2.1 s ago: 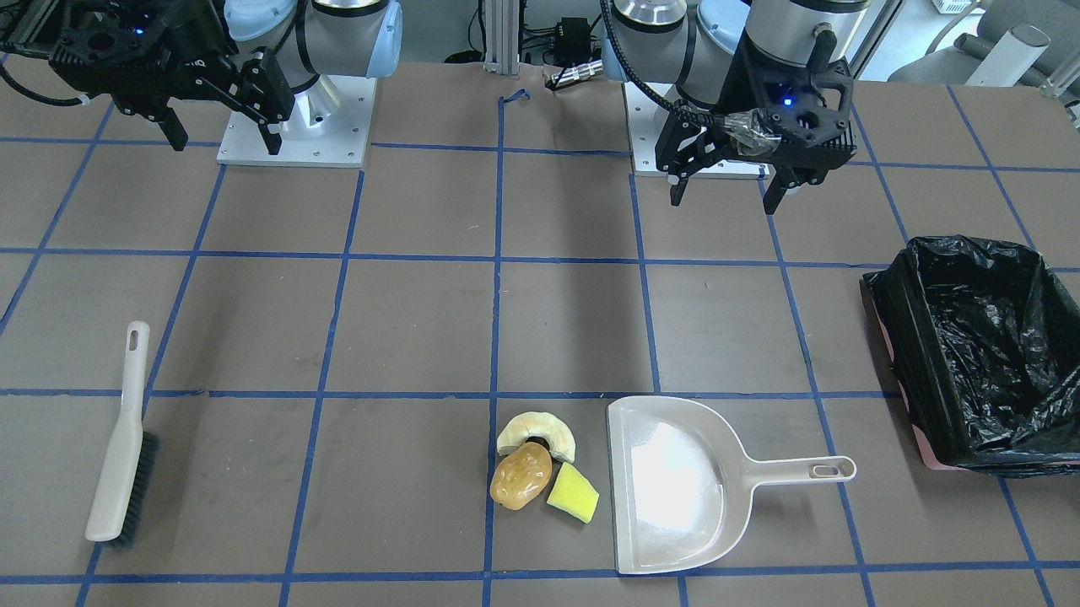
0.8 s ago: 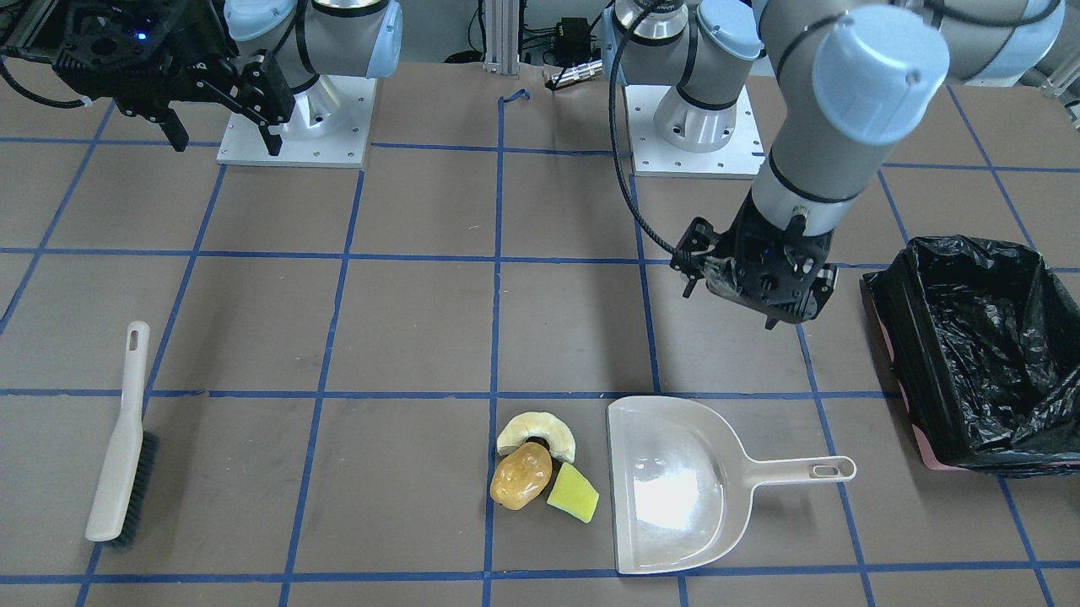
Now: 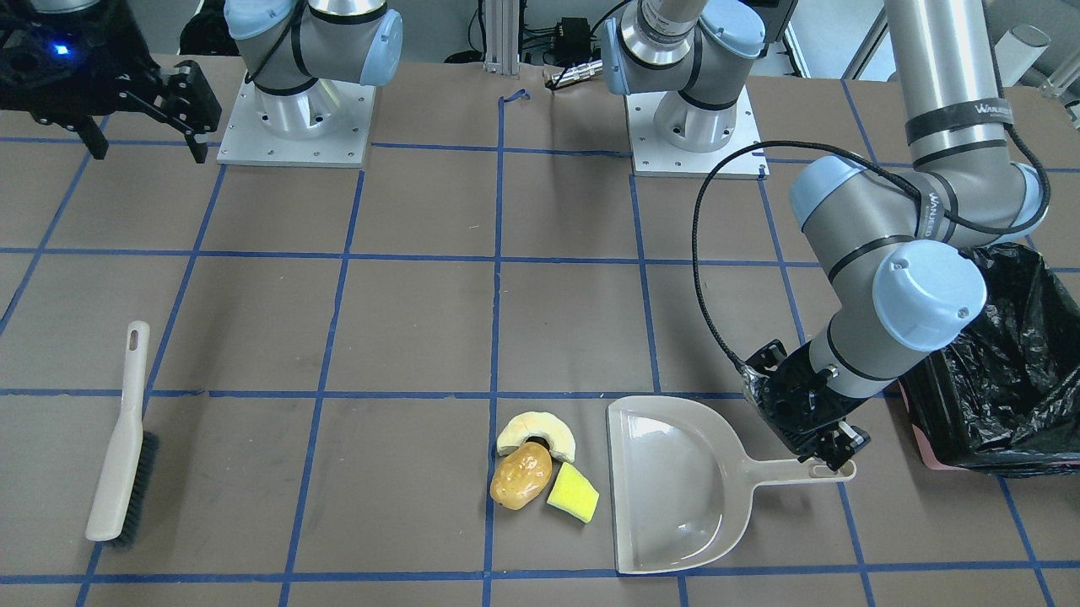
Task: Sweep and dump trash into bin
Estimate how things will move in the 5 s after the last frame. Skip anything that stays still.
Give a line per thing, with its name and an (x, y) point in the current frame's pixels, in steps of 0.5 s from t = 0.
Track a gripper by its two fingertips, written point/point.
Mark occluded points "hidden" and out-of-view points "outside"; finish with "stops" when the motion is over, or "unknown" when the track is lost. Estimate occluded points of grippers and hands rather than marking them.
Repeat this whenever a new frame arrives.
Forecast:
white hand brush: (123, 443) (123, 443) (123, 443) (123, 443) (123, 443) (123, 443) (123, 443) (123, 445) (122, 449) (120, 454) (158, 464)
robot's left gripper: (797, 455)/(749, 399) (815, 479)/(778, 415) (805, 490)/(781, 424) (801, 495)/(783, 429) (796, 498)/(779, 434) (790, 494)/(777, 445) (784, 482)/(778, 459) stops
robot's right gripper: (198, 159)/(105, 154) (115, 190)/(28, 193) (109, 250)/(30, 255) (123, 298)/(51, 299) (146, 315)/(77, 316) (153, 341)/(89, 346) (153, 346)/(96, 349) (154, 349)/(106, 351) (151, 351)/(115, 353) (141, 355)/(122, 356) (169, 366)/(148, 367)

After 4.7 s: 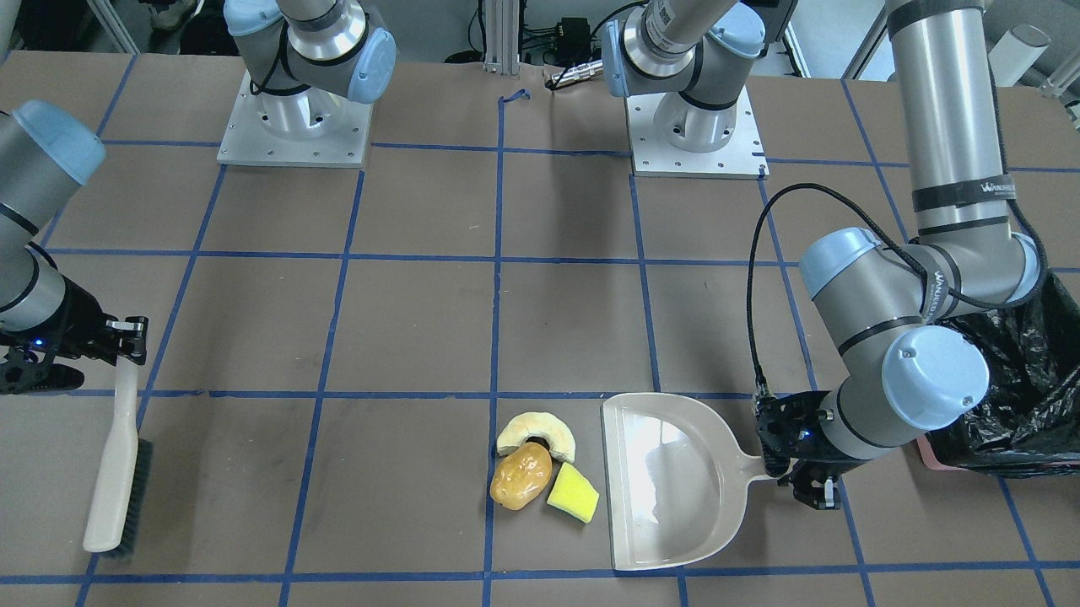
white hand brush: (120, 455) (185, 470) (265, 457) (346, 441) (420, 426) (448, 419) (477, 412) (513, 421) (549, 432) (585, 437) (620, 430)
brown bread roll: (521, 475) (521, 475) (521, 475) (521, 475) (521, 475) (521, 475) (521, 475) (549, 486) (580, 497) (609, 509) (633, 513)
pale croissant: (537, 433) (537, 433) (537, 433) (537, 433) (537, 433) (537, 433) (537, 433) (565, 436) (596, 439) (628, 441) (651, 440)
yellow sponge piece: (574, 492) (574, 492) (574, 492) (574, 492) (574, 492) (574, 492) (574, 492) (599, 503) (626, 514) (655, 522) (677, 519)
robot's right gripper: (142, 357)/(122, 359) (203, 369)/(182, 370) (319, 363)/(299, 362) (408, 343)/(389, 340) (456, 326)/(438, 322) (486, 316)/(469, 312) (509, 316)/(492, 312) (547, 325)/(530, 321) (582, 337)/(565, 333) (610, 342)/(593, 338) (642, 342)/(624, 339)

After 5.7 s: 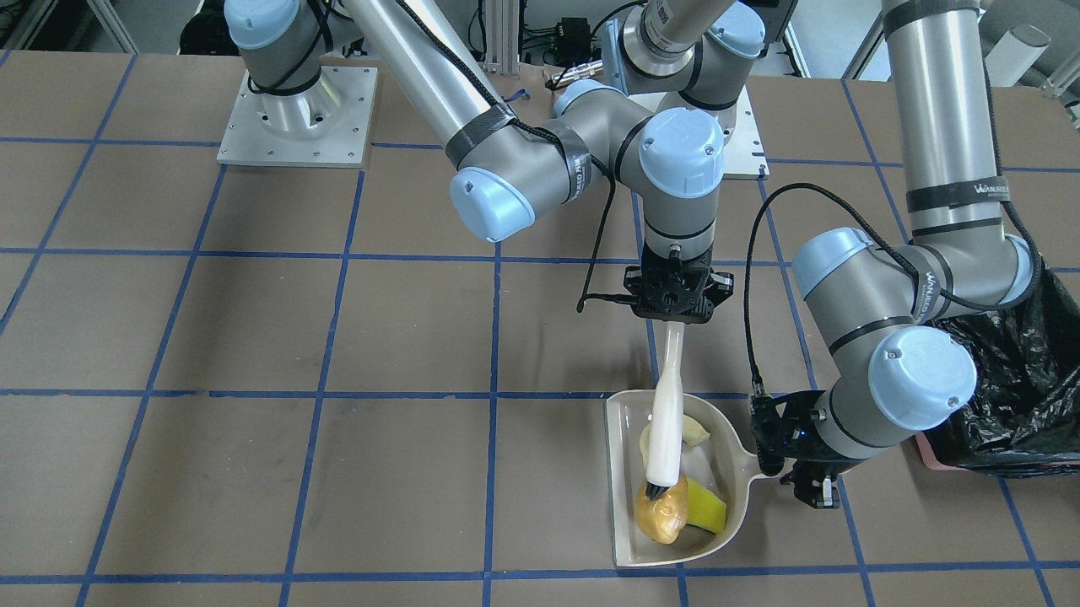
white hand brush: (667, 411) (648, 411) (630, 410) (608, 417) (573, 451) (537, 484) (546, 486) (571, 479) (595, 471) (614, 465) (630, 461)
brown bread roll: (661, 509) (636, 497) (611, 485) (593, 476) (596, 476) (600, 477) (609, 479) (621, 480) (632, 482) (643, 497) (653, 511)
robot's right gripper: (683, 318)/(665, 316) (696, 308)/(677, 307) (686, 297)/(667, 295) (639, 314)/(620, 310) (581, 342)/(562, 338) (550, 379)/(531, 376) (556, 390)/(539, 386) (587, 381)/(569, 377) (620, 373)/(603, 370) (649, 359)/(631, 357) (648, 363)/(630, 361)

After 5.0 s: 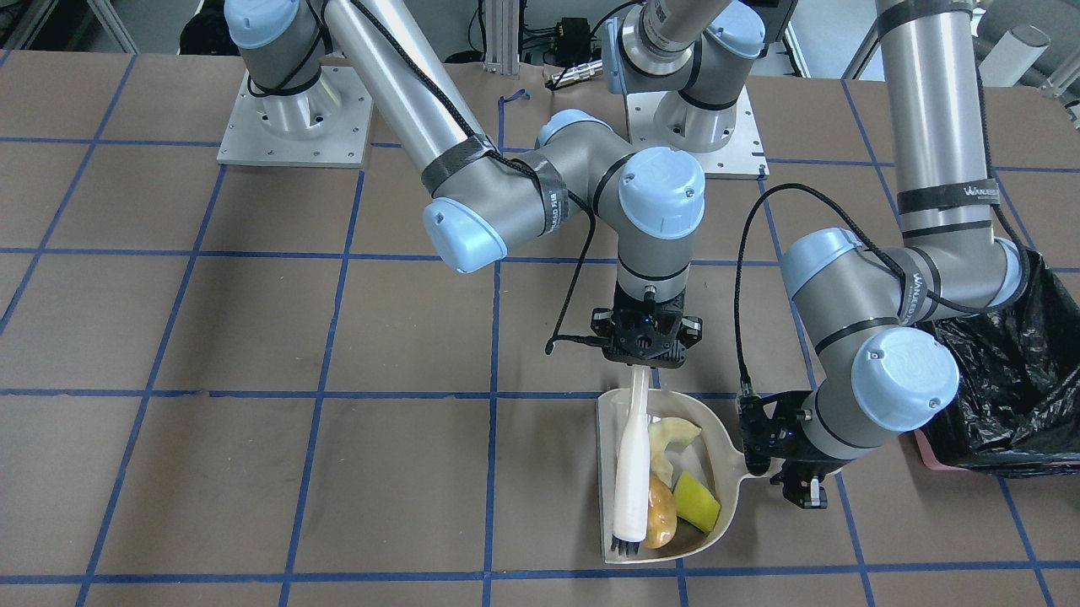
white hand brush: (633, 460) (541, 469) (450, 479) (326, 478) (194, 475) (102, 471) (106, 469) (110, 467) (112, 466) stops
beige dustpan: (690, 475) (687, 475) (684, 475) (709, 464) (742, 449) (800, 423) (919, 369) (1030, 318) (1053, 294) (1073, 276) (1075, 295)
brown bread roll: (653, 511) (648, 511) (642, 511) (683, 502) (736, 490) (811, 465) (939, 408) (1056, 356) hidden hidden hidden
pale croissant: (670, 443) (665, 444) (659, 445) (682, 432) (713, 416) (771, 390) (897, 339) (1012, 292) hidden hidden hidden
yellow sponge piece: (695, 502) (692, 500) (689, 498) (718, 480) (755, 457) (819, 425) (946, 368) (1063, 315) hidden hidden hidden
robot's left gripper: (773, 481)/(768, 457) (772, 481)/(768, 457) (769, 479)/(764, 455) (763, 475)/(756, 451) (799, 445)/(789, 421) (873, 413)/(861, 389) (1022, 354)/(1006, 331) outside outside outside outside
robot's right gripper: (649, 362)/(630, 360) (625, 371)/(606, 368) (508, 360)/(487, 357) (335, 347)/(312, 345) (192, 359)/(169, 358) (135, 369)/(113, 369) (140, 373)/(119, 372) (150, 370)/(131, 369) stops

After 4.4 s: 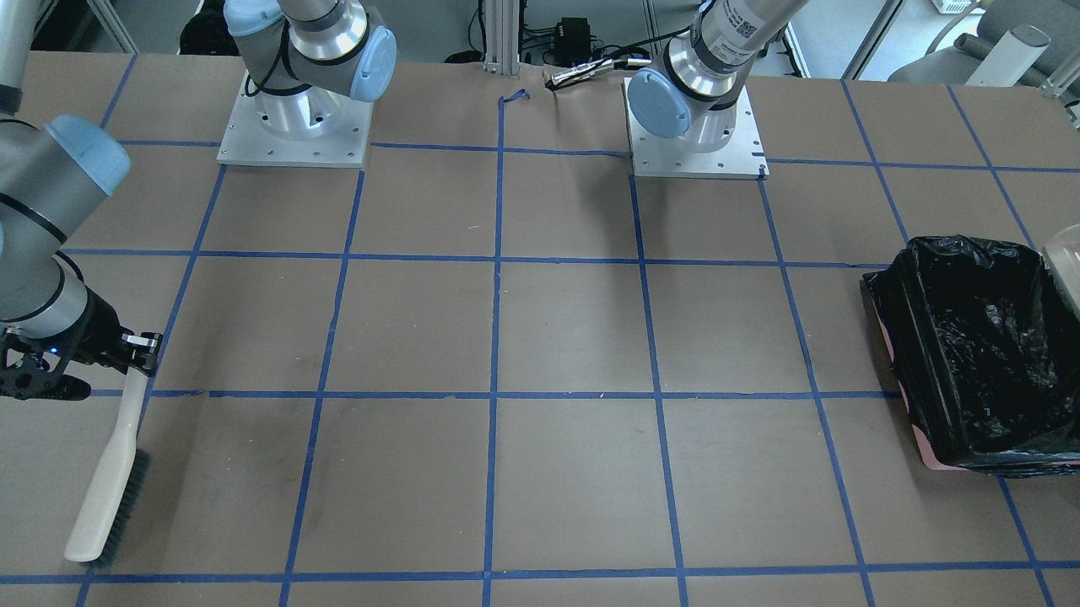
beige dustpan: (1073, 273) (1075, 292) (1076, 311) (1040, 338) (968, 374) (864, 404) (756, 432) (721, 452) (704, 468) (703, 475) (702, 480)
robot's left gripper: outside outside outside outside outside (934, 447)/(933, 421) (848, 469)/(847, 444) (808, 478)/(807, 453) (794, 483)/(791, 459) stops
robot's right gripper: (152, 369)/(133, 368) (152, 370)/(131, 369) (150, 369)/(88, 365) (124, 337)/(45, 330) (106, 305)/(20, 296) (115, 258)/(22, 251) (175, 246)/(76, 241) (208, 254)/(111, 253) (213, 252)/(116, 250) stops

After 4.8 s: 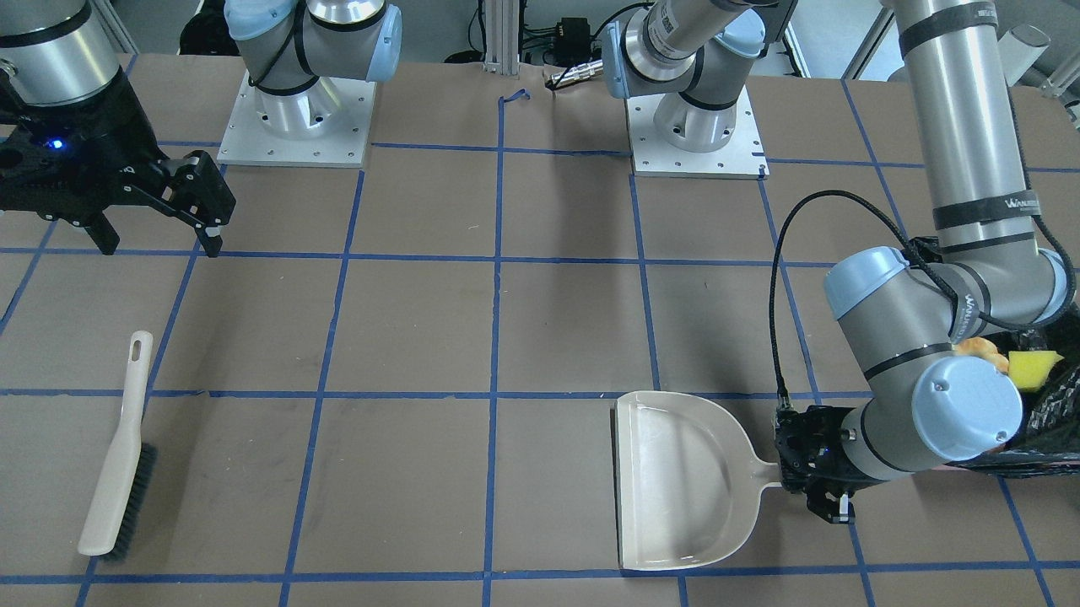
robot's left gripper: (793, 490)/(789, 466) (792, 488)/(787, 465) (795, 500)/(784, 451) (791, 482)/(772, 427) (809, 411)/(774, 358) (829, 322)/(779, 273) (831, 281)/(767, 250) (824, 263)/(749, 255) (790, 257)/(709, 254) stops

